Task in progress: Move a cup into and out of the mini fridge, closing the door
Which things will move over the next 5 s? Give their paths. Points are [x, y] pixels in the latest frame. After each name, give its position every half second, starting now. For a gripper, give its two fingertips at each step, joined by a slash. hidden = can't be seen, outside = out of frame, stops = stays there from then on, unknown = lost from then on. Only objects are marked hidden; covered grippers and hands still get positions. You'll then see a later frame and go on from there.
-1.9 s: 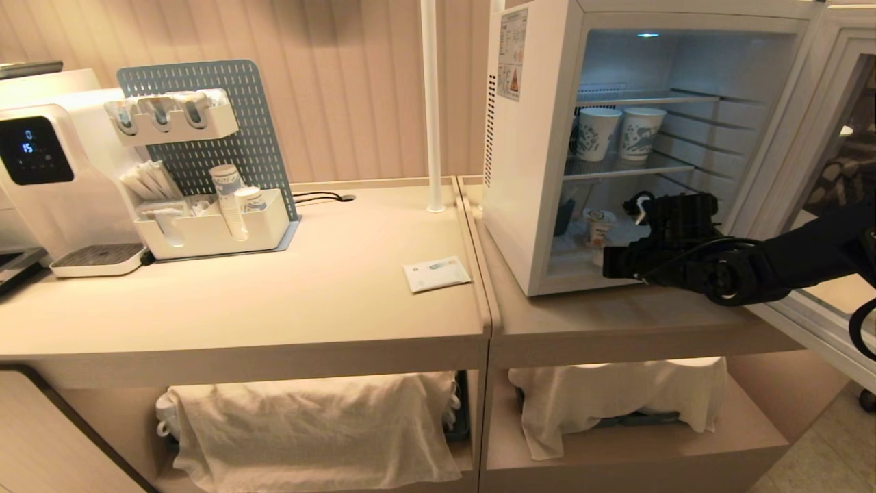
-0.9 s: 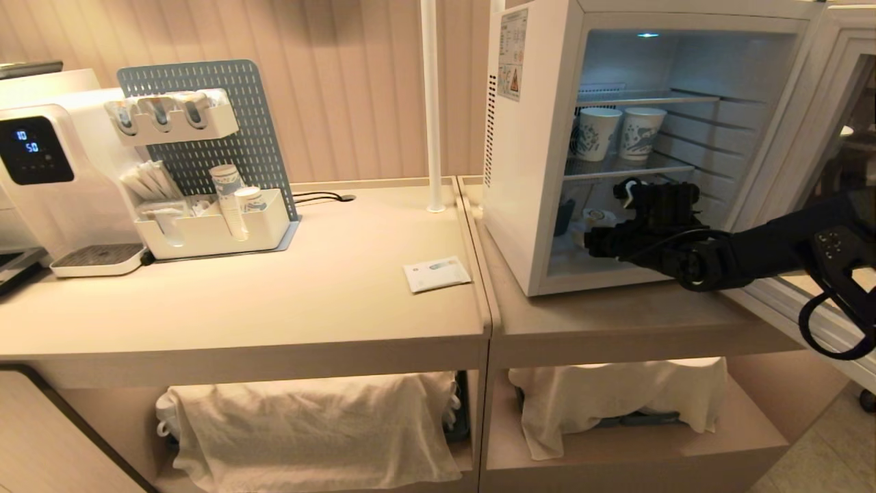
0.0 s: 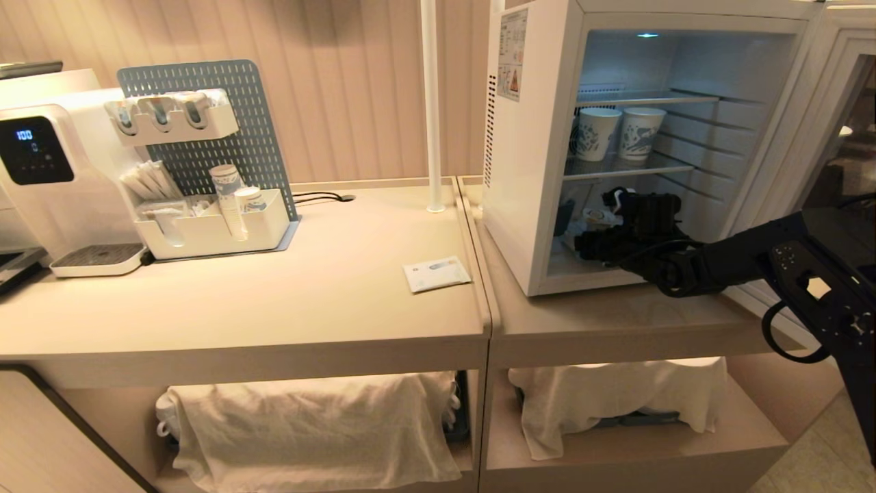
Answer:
small white yogurt cup: [598, 227] [598, 228] [604, 230] [612, 232] [620, 234] [665, 241] [739, 256] hidden hidden hidden hidden
robot's right gripper: [568, 244]/[614, 244] [578, 243]/[605, 243] [587, 243]/[601, 243] [592, 238]/[605, 238] [606, 247]/[619, 246] [639, 255]/[654, 253] [719, 277]/[740, 275] outside outside outside outside

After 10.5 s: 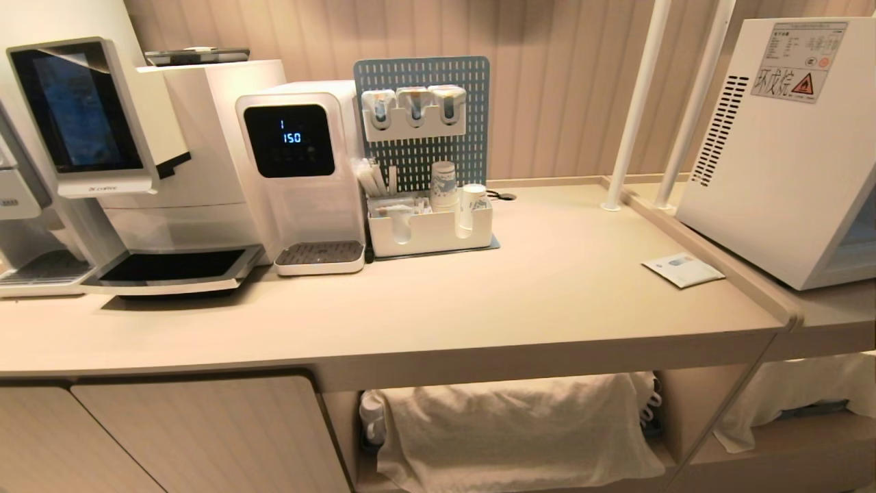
small white yogurt cup: hidden hidden hidden hidden hidden hidden hidden [843, 399] [780, 348] [733, 325] [689, 307]
robot's right gripper: outside outside outside outside outside outside outside [835, 429]/[858, 429] [755, 366]/[775, 366] [715, 350]/[732, 351] [663, 321]/[676, 321]

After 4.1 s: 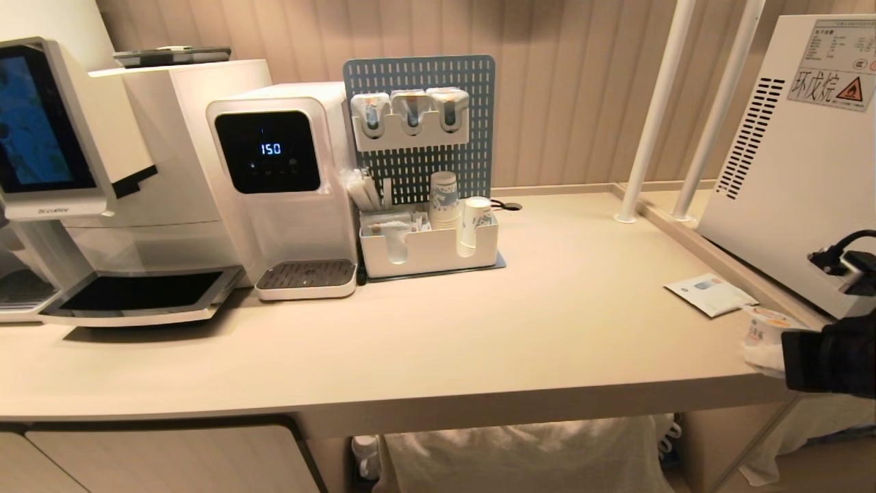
small white yogurt cup: [772, 341] [727, 323] [683, 304] [639, 292] [616, 299] [606, 301] stops
robot's right gripper: [748, 362]/[768, 362] [708, 350]/[725, 351] [657, 317]/[671, 317] [620, 303]/[633, 303] [598, 312]/[610, 312] [592, 320]/[603, 317] [596, 319]/[607, 315] [598, 317]/[609, 313] [590, 316]/[615, 307] [585, 318]/[623, 305] [603, 313]/[652, 299]

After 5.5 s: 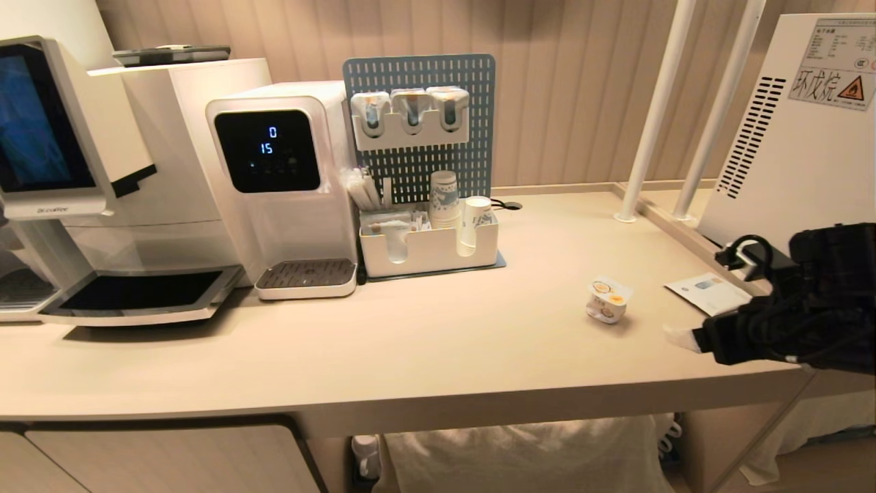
robot's right gripper: [671, 342]/[737, 325] [804, 452]/outside outside outside outside outside outside stops

